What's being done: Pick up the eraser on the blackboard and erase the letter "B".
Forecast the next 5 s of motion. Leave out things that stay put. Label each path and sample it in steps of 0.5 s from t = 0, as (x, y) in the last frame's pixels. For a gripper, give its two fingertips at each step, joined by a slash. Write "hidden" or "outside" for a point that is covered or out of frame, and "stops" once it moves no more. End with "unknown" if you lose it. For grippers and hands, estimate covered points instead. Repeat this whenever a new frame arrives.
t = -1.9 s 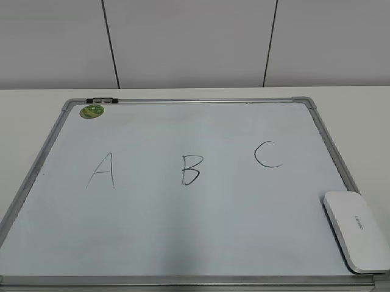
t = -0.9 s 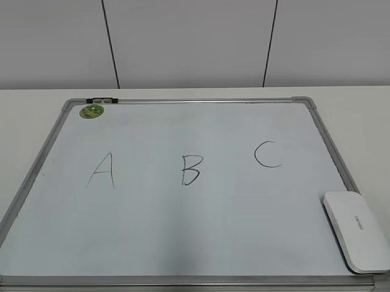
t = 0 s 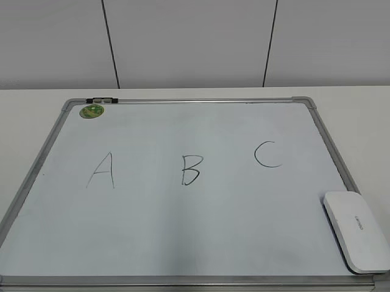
left gripper: outside outside outside outside outside outside (13, 149)/(0, 148) (30, 152)/(9, 152) (39, 161)/(20, 161) (41, 167)/(27, 167) (39, 166)/(34, 166)

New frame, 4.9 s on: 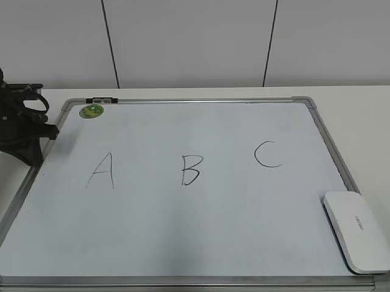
right gripper: outside outside outside outside outside outside outside (349, 226)/(389, 223) (344, 229)/(389, 226) (337, 233)/(387, 230) (335, 235)/(386, 231)

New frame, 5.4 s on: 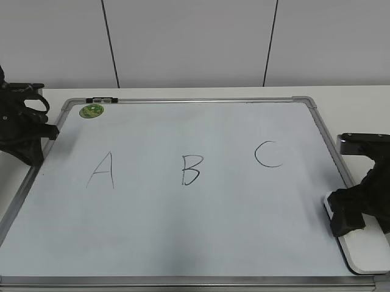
white board eraser: (358, 231) (348, 202) (326, 171) (262, 151) (226, 162) (218, 165) (183, 178) (177, 180) (208, 159) (220, 129) (258, 103)
right gripper: (335, 235)/(386, 231) (325, 207)/(375, 199) (303, 176)/(352, 164) (242, 157)/(284, 141) (210, 168)/(244, 151) (203, 171)/(233, 153) (168, 187)/(197, 163) (162, 190)/(191, 165) (193, 168)/(222, 147) (205, 136)/(235, 117) (242, 109)/(277, 93)

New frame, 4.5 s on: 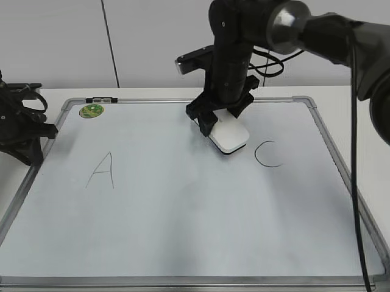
white board eraser: (221, 128) (260, 104) (294, 127) (328, 150) (332, 157) (329, 159) stops
left gripper: (39, 165)/(33, 165) (39, 165)/(32, 165) (39, 165)/(32, 165) (39, 165)/(31, 165) (39, 165)/(29, 165) (39, 165)/(26, 164) (33, 151)/(23, 150) (24, 131)/(20, 131) outside outside outside
right gripper: (205, 135)/(235, 116) (243, 110)/(278, 94) (276, 130)/(313, 120) (308, 151)/(348, 146) (313, 151)/(354, 149) (312, 147)/(351, 146) (322, 136)/(362, 135) (346, 112)/(381, 111) (374, 83)/(389, 82) outside outside

